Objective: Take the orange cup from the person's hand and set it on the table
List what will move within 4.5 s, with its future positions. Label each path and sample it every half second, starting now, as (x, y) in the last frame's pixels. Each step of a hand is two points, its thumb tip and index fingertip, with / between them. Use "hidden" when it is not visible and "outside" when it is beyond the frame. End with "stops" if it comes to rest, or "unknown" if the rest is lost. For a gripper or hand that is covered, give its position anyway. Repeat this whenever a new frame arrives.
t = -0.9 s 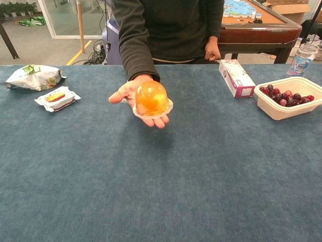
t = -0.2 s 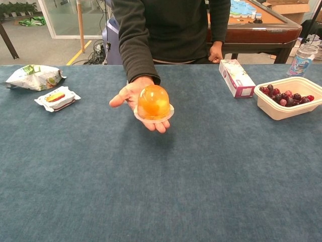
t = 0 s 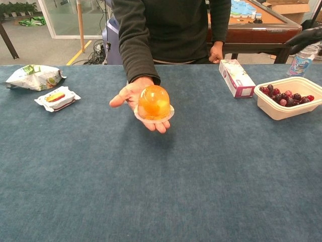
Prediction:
orange jelly cup: (154, 105) (155, 103) (154, 103) (155, 103) (166, 97) (204, 86) (233, 106) (241, 124) (242, 128) (242, 128)
human hand on the left: (111, 105)/(153, 130) (111, 104)/(153, 129) (110, 105)/(153, 129) (110, 105)/(154, 129) (112, 105)/(156, 129) (112, 105)/(156, 127) (112, 105)/(156, 126) (113, 105)/(157, 125) stops
five-fingered robot hand: (321, 83)/(286, 44) (213, 111)/(176, 66) (166, 114)/(134, 78) (154, 116)/(133, 90) (161, 106)/(150, 93) (199, 93)/(187, 81) (228, 110)/(218, 101) (237, 104)/(217, 90) (305, 81)/(276, 52) outside

